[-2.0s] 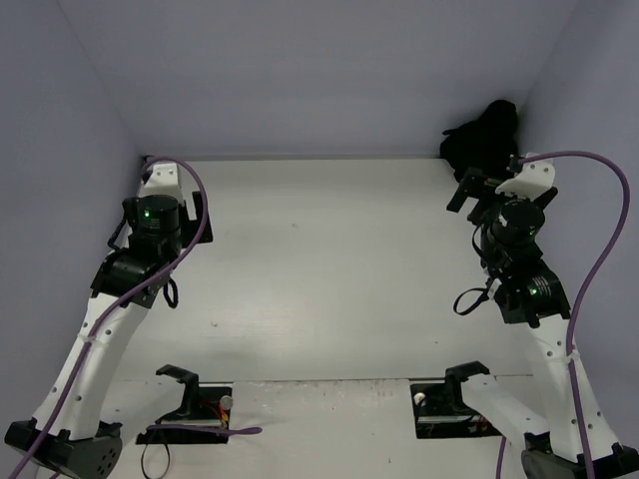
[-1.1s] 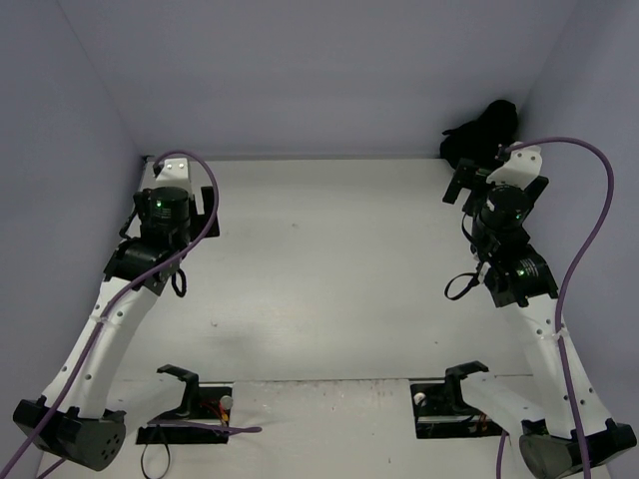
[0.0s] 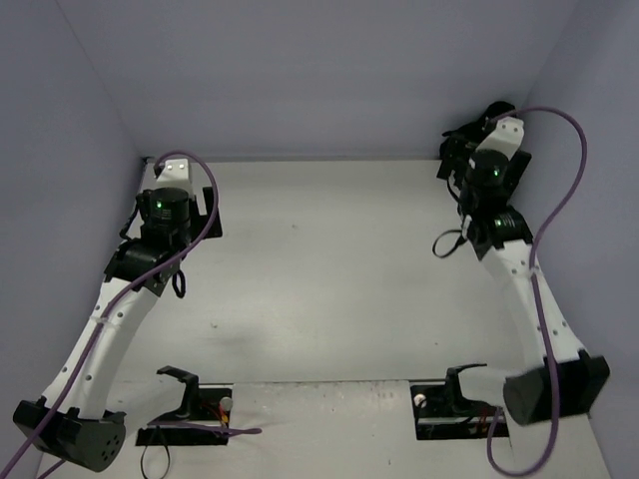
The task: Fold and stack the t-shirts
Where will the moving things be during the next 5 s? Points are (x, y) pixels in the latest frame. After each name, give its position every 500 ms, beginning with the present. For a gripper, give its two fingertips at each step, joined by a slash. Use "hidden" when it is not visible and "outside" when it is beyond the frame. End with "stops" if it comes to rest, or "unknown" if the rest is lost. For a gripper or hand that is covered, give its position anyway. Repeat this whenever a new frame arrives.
black t-shirt with blue star: (481, 147) (481, 147) (481, 147) (468, 143) (385, 153) (302, 205) (324, 269) (329, 281) stops
robot's left gripper: (172, 218)/(211, 214) (184, 238)/(220, 234) (188, 241)/(223, 236) (193, 250)/(227, 245) (177, 226)/(215, 221) (181, 235)/(218, 233) (247, 259)/(277, 270) (319, 313)/(335, 332) (324, 331)/(338, 351) (334, 330)/(348, 354) (331, 343)/(343, 365)
robot's right gripper: (456, 158)/(497, 170) (455, 171)/(483, 180) (475, 169)/(503, 174) (472, 169)/(472, 169) (385, 65)/(385, 65) (412, 166)/(412, 166) (412, 230)/(430, 236) (468, 237)/(485, 250) (458, 246)/(474, 259) (456, 245)/(472, 258) (453, 246)/(469, 259)

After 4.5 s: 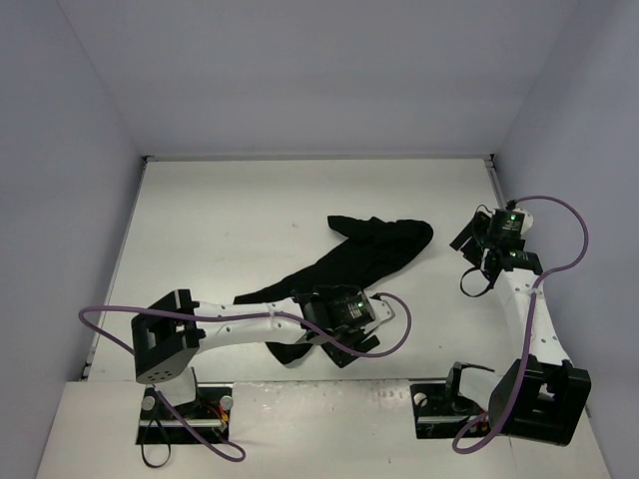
black t-shirt with blue star: (329, 284) (329, 283) (328, 282) (322, 284) (316, 285) (324, 279) (334, 273) (333, 275) (326, 271) (319, 268) (318, 268)
robot's left gripper: (334, 331)/(348, 355) (331, 344)/(343, 365) (316, 328)/(316, 328) (265, 264)/(265, 264) (250, 280)/(250, 280) (238, 279)/(238, 279) (227, 275)/(227, 275) (234, 269)/(234, 269) (227, 265)/(227, 265) stops
robot's right gripper: (455, 245)/(472, 258) (453, 246)/(469, 259) (425, 232)/(444, 241) (379, 203)/(398, 203) (358, 227)/(372, 225) (410, 228)/(410, 228) (463, 223)/(476, 230) (429, 259)/(445, 267) (416, 251)/(431, 257) (424, 213)/(436, 217) (418, 248)/(430, 256)

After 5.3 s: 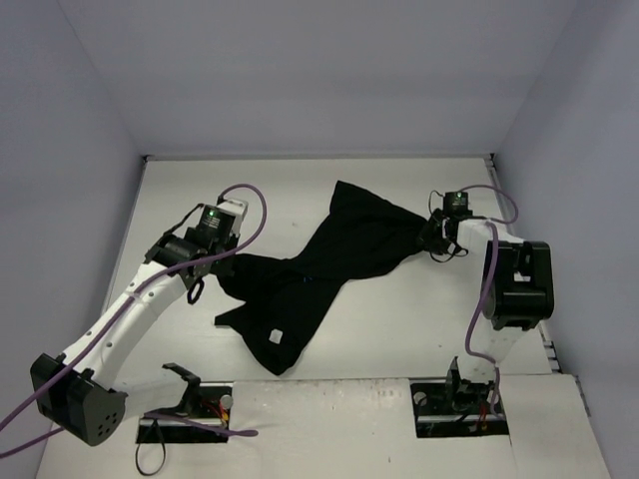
black t-shirt with blue star: (318, 268) (318, 269) (318, 269) (318, 269) (318, 269) (310, 266) (297, 210) (323, 172) (302, 223) (313, 270) (327, 293)
robot's left gripper: (224, 264)/(224, 264) (225, 264)/(225, 264) (225, 264)/(225, 264) (227, 264)/(227, 264) (227, 264)/(227, 264) (226, 263)/(226, 263) (170, 142)/(170, 142) (97, 100)/(97, 100) (9, 146)/(9, 146) (69, 118)/(69, 118) (228, 172)/(228, 172)
robot's right gripper: (416, 245)/(422, 249) (385, 218)/(389, 219) (386, 213)/(401, 216) (417, 235)/(430, 239) (408, 240)/(422, 243) (414, 241)/(414, 241) (458, 123)/(458, 123) (530, 80)/(530, 80) (616, 108)/(616, 108) (594, 107)/(594, 107) (449, 182)/(449, 182)

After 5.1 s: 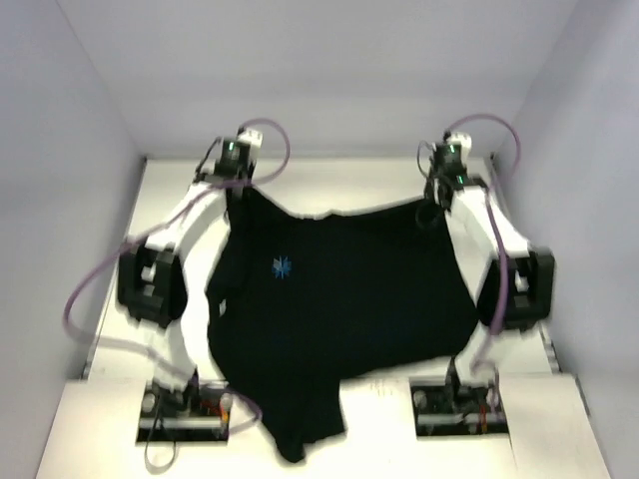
black t-shirt with blue star: (329, 297) (327, 275) (329, 276) (329, 273) (329, 251) (324, 242) (324, 242) (322, 237) (316, 227) stops
robot's left gripper: (235, 183)/(235, 183) (223, 136)/(249, 138) (237, 241)/(265, 240) (241, 267)/(266, 266) (240, 228)/(262, 226) (221, 191)/(249, 188) (234, 267)/(260, 263) (236, 259)/(258, 255) (218, 238)/(242, 232) (212, 278)/(236, 267) (225, 305)/(249, 294)
robot's right gripper: (437, 191)/(437, 191) (421, 172)/(443, 177) (420, 209)/(443, 217) (405, 258)/(427, 265) (400, 236)/(421, 244) (410, 204)/(431, 212) (427, 250)/(447, 261) (420, 252)/(439, 262) (418, 243)/(438, 252) (452, 248)/(469, 261) (447, 269)/(463, 282)

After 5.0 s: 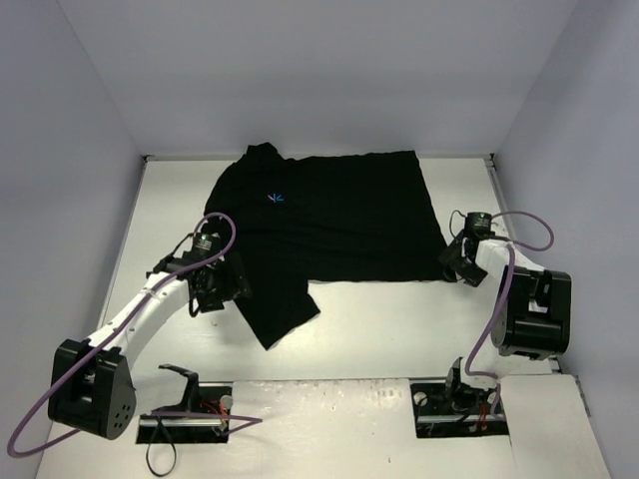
robot's left gripper: (225, 306)/(249, 295) (228, 315)/(252, 306) (233, 326)/(258, 318) (246, 340)/(264, 336) (262, 334)/(263, 334) (254, 300)/(254, 300) (225, 311)/(225, 311) (216, 240)/(216, 240) (230, 208)/(230, 208) (235, 209)/(235, 209) (232, 195)/(242, 196)
robot's right gripper: (447, 270)/(463, 282) (449, 274)/(456, 279) (439, 274)/(439, 274) (432, 276)/(432, 276) (432, 276)/(432, 276) (438, 268)/(438, 268) (451, 276)/(451, 276) (451, 251)/(451, 251) (440, 235)/(440, 235) (430, 229)/(430, 229) (423, 212)/(432, 214)

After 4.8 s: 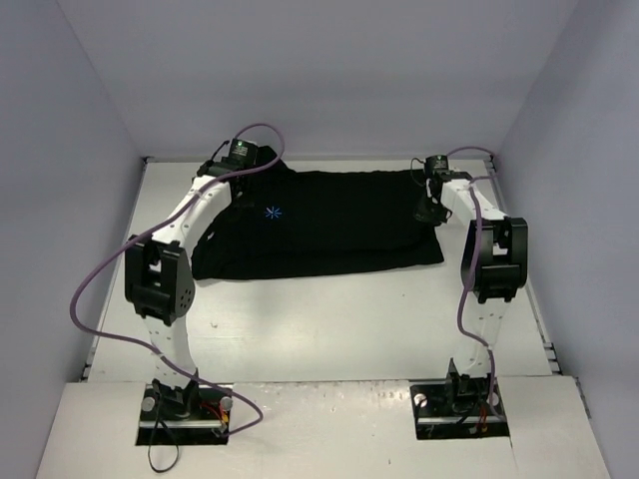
black t-shirt with blue star: (313, 220) (313, 220) (313, 220) (313, 220) (313, 220) (309, 218) (308, 222) (308, 228) (309, 235) stops
robot's left gripper: (236, 203)/(236, 203) (219, 185)/(242, 186) (193, 254)/(215, 253) (190, 275)/(204, 274) (194, 274)/(201, 273) (180, 268)/(181, 268) (165, 267)/(187, 262) (208, 272)/(219, 269) (192, 303)/(204, 300) (234, 263)/(248, 255) (246, 275)/(256, 268)
robot's right gripper: (426, 225)/(428, 225) (431, 209)/(442, 213) (427, 247)/(436, 251) (423, 248)/(431, 251) (421, 249)/(429, 252) (425, 252)/(432, 255) (426, 242)/(434, 245) (416, 256)/(423, 259) (426, 283)/(434, 287) (425, 255)/(434, 259) (423, 257)/(433, 262)

